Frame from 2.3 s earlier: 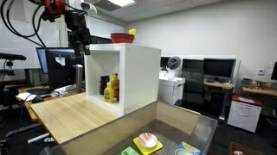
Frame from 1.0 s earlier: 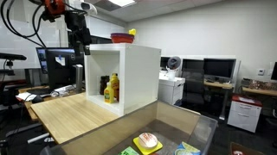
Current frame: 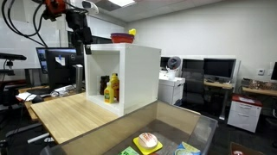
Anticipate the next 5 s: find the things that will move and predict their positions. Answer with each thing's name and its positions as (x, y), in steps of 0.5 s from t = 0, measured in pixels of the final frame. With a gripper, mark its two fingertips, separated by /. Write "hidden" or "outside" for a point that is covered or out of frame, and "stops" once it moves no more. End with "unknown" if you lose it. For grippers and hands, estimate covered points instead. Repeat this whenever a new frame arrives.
gripper: (88, 55)/(80, 56) (92, 53)/(85, 55) (99, 53)/(91, 54) (103, 53)/(97, 54) (108, 53)/(104, 54) (114, 52)/(111, 54) (119, 53)/(117, 55) (124, 56)/(124, 57) (130, 62)/(131, 63) (132, 69)/(134, 68) (132, 69)/(135, 68)

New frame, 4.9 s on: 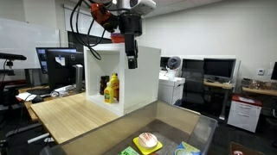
gripper: (132, 69)/(135, 68) (132, 69)/(135, 68) (124, 71)/(131, 71) (118, 79)/(130, 78) (115, 92)/(130, 89) (119, 103)/(133, 98) (122, 114)/(137, 108) (124, 123)/(139, 116) (127, 129)/(141, 121) (132, 134)/(145, 125) (133, 133)/(145, 124)

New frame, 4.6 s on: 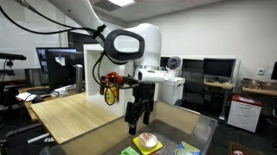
gripper: (133, 134)/(145, 125) (133, 132)/(144, 123) (133, 132)/(144, 123) (133, 133)/(145, 124) (138, 135)/(148, 126) (140, 138)/(149, 128) (143, 139)/(152, 129) (144, 144)/(153, 133) stops

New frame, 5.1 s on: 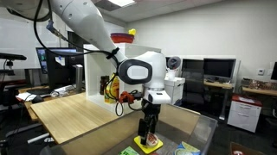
white cup with yellow square base: (149, 142) (149, 142) (149, 143) (148, 143) (150, 143) (152, 141) (153, 139) (154, 138) (156, 135) (156, 132) (157, 129)
gripper: (144, 144)/(152, 134) (144, 144)/(152, 134) (145, 146)/(153, 136) (145, 149)/(152, 138) (145, 149)/(153, 138) (148, 150)/(153, 143) (151, 148)/(151, 147) (152, 147)/(152, 147) (154, 144)/(156, 140) (152, 144)/(157, 136) (151, 142)/(157, 131)

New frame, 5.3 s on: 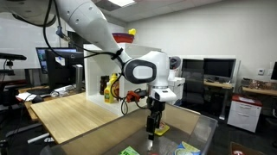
gripper: (151, 139)/(157, 129) (154, 138)/(159, 127) (154, 138)/(160, 128) (152, 137)/(158, 125) (151, 135)/(157, 124) (152, 134)/(158, 123) (152, 134)/(158, 123) (153, 133)/(158, 122) (155, 132)/(159, 120) (156, 130)/(160, 118) (158, 127)/(162, 116)

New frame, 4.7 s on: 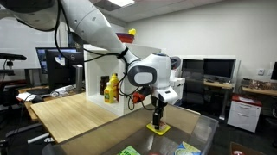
white cup with yellow square base: (158, 127) (159, 127) (159, 127) (159, 127) (159, 127) (159, 127) (160, 125) (161, 124) (161, 122) (160, 119) (159, 116)
clear plastic bin: (138, 138) (139, 138) (140, 138) (140, 138) (140, 138) (140, 138) (141, 136) (142, 135) (143, 134) (144, 133) (144, 131)
green vegetables box: (129, 153) (129, 153) (129, 153) (129, 153) (129, 153) (130, 153) (132, 152) (133, 152) (135, 151) (136, 148) (138, 146)
blue box: (187, 152) (187, 152) (187, 152) (187, 152) (187, 152) (187, 152) (187, 151) (186, 150) (185, 149) (183, 146) (181, 144)
red tape roll: (154, 153) (154, 153) (154, 153) (154, 153) (154, 153) (154, 153) (155, 153) (156, 153) (157, 152) (157, 149) (157, 146)
gripper: (157, 129)/(161, 117) (159, 128)/(162, 117) (160, 132)/(164, 120) (160, 134)/(164, 122) (159, 137)/(163, 125) (158, 137)/(163, 125) (160, 134)/(162, 127) (162, 131)/(162, 130) (162, 130)/(162, 130) (159, 127)/(160, 125) (157, 126)/(159, 119)

